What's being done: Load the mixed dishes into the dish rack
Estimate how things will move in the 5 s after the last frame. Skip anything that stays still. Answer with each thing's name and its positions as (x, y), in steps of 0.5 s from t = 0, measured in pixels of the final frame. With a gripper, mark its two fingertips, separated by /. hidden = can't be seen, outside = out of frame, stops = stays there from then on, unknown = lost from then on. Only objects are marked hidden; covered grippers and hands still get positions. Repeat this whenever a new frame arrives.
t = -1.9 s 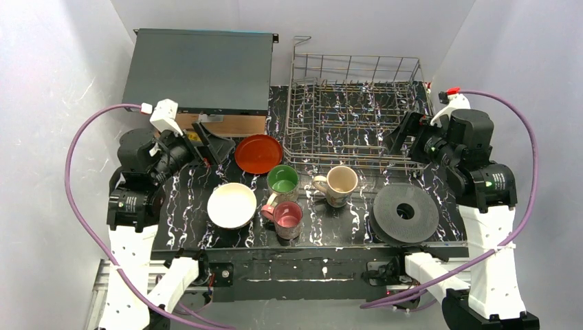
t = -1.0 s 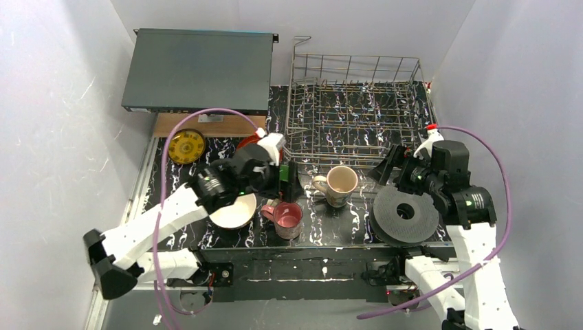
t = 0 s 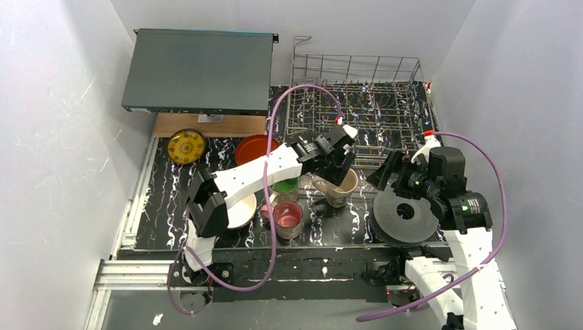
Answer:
cream patterned mug: (339, 186) (339, 186) (338, 184) (338, 180) (334, 148) (331, 124) (328, 123) (324, 116) (321, 109) (317, 113) (326, 110)
left gripper: (351, 170)/(339, 186) (347, 177)/(338, 186) (337, 175)/(330, 182) (327, 171)/(322, 177) (316, 149)/(312, 158) (307, 131)/(303, 143) (305, 133)/(301, 145) (303, 128)/(300, 142) (302, 127)/(298, 140) (300, 136)/(296, 150) (295, 140)/(288, 158)
right gripper: (366, 180)/(382, 191) (369, 184)/(383, 195) (370, 186)/(384, 197) (370, 186)/(382, 200) (354, 182)/(357, 199) (337, 171)/(333, 191) (320, 149)/(318, 160) (318, 136)/(314, 144) (315, 129)/(311, 135) (313, 132)/(308, 137) (322, 131)/(318, 136)

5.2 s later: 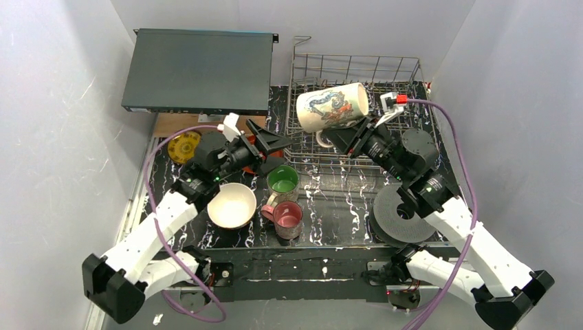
cream patterned mug: (332, 108) (339, 80) (335, 75) (326, 67) (326, 70) (326, 73) (324, 76) (327, 75) stops
left gripper: (292, 141)/(283, 161) (270, 154)/(251, 172) (266, 167)/(248, 182) (268, 168)/(250, 181) (269, 168)/(252, 180) (270, 169)/(254, 180) (271, 169)/(254, 180) (271, 169)/(254, 180) (271, 169)/(254, 180) (271, 169)/(254, 180) (273, 178)/(255, 188)
right gripper: (327, 129)/(323, 135) (336, 99)/(332, 106) (334, 89)/(332, 96) (328, 80)/(328, 88) (328, 81)/(328, 89) (329, 81)/(329, 90) (326, 81)/(327, 91) (323, 77)/(325, 89) (323, 62)/(325, 77) (324, 63)/(327, 77) (326, 97)/(335, 110)

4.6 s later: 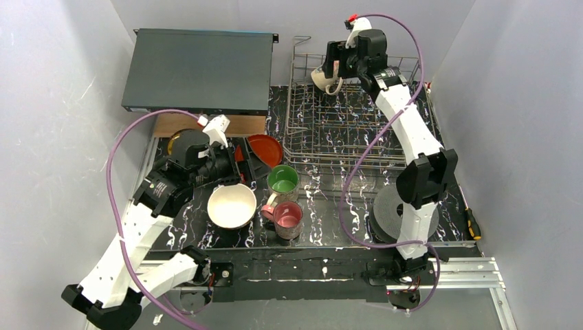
green bowl with white interior: (231, 205) (231, 205) (231, 205) (231, 205) (231, 205) (231, 205) (232, 205) (231, 208) (242, 202) (260, 189) (277, 176)
left gripper: (271, 170)/(254, 181) (274, 182)/(256, 191) (277, 201)/(264, 211) (259, 197)/(250, 211) (246, 192)/(237, 209) (243, 200)/(231, 218) (241, 207)/(229, 224) (235, 210)/(224, 227) (235, 200)/(226, 216) (243, 185)/(234, 198) (262, 178)/(252, 187)
right gripper: (324, 66)/(328, 78) (327, 110)/(338, 122) (327, 163)/(343, 175) (321, 180)/(340, 191) (317, 184)/(336, 194) (317, 185)/(335, 195) (317, 186)/(335, 196) (317, 186)/(335, 196) (317, 186)/(335, 196) (317, 186)/(333, 196) (334, 174)/(327, 192)

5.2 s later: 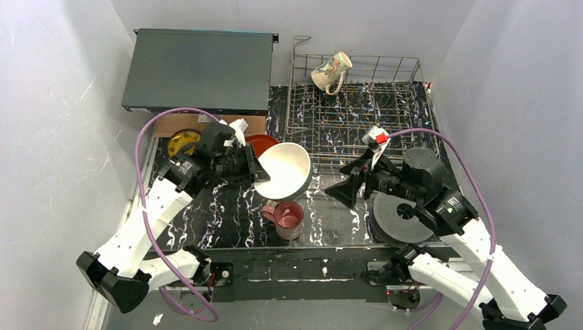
green bowl with white interior: (283, 171) (278, 173) (273, 174) (270, 175) (279, 169) (289, 164) (300, 149) (305, 115) (304, 100) (309, 94) (317, 89)
left gripper: (270, 176)/(258, 182) (262, 176)/(252, 183) (254, 176)/(246, 183) (249, 175)/(241, 183) (248, 168)/(236, 180) (248, 160)/(231, 177) (243, 158)/(223, 179) (245, 173)/(225, 193) (250, 178)/(229, 197) (253, 178)/(232, 196) (256, 177)/(235, 195)
right gripper: (340, 170)/(324, 191) (317, 176)/(305, 192) (295, 182)/(287, 194) (277, 185)/(272, 194) (283, 182)/(277, 191) (288, 179)/(283, 187) (296, 163)/(292, 172) (297, 117)/(293, 123) (294, 98)/(290, 103) (299, 91)/(295, 95) (307, 83)/(303, 88)

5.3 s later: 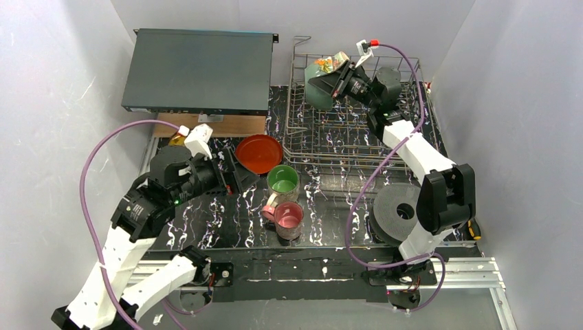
green bowl with white interior: (322, 85) (318, 92) (313, 95) (310, 98) (307, 104) (302, 108) stops
left gripper: (259, 177)/(237, 193) (263, 176)/(242, 190) (264, 176)/(244, 190) (264, 176)/(244, 190) (263, 176)/(243, 190) (262, 176)/(242, 190) (263, 176)/(243, 189) (265, 175)/(245, 189) (266, 175)/(246, 188) stops
right gripper: (312, 78)/(308, 83) (310, 84)/(306, 88) (308, 83)/(305, 88) (307, 84)/(303, 89) (307, 90)/(304, 95) (306, 92)/(305, 98) (306, 94)/(303, 102) (305, 97)/(301, 107) (317, 99)/(314, 109) (317, 92)/(314, 99) (311, 87)/(309, 92)

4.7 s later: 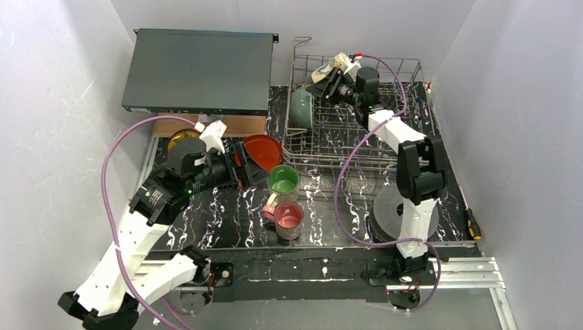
green bowl with white interior: (302, 108) (305, 108) (309, 108) (311, 110) (309, 115) stops
left gripper: (269, 174)/(249, 187) (269, 173)/(249, 186) (270, 173)/(250, 185) (271, 172)/(251, 185) (271, 173)/(251, 185) (273, 179)/(254, 189) (281, 197)/(266, 205) (288, 205)/(278, 214) (290, 205)/(281, 211) (288, 209)/(279, 211) (288, 212)/(279, 215)
right gripper: (308, 86)/(306, 91) (315, 89)/(312, 93) (322, 92)/(320, 96) (327, 96)/(324, 99) (332, 102)/(330, 109) (331, 106)/(334, 115) (332, 130)/(346, 144) (342, 163)/(357, 180) (345, 171)/(359, 187) stops

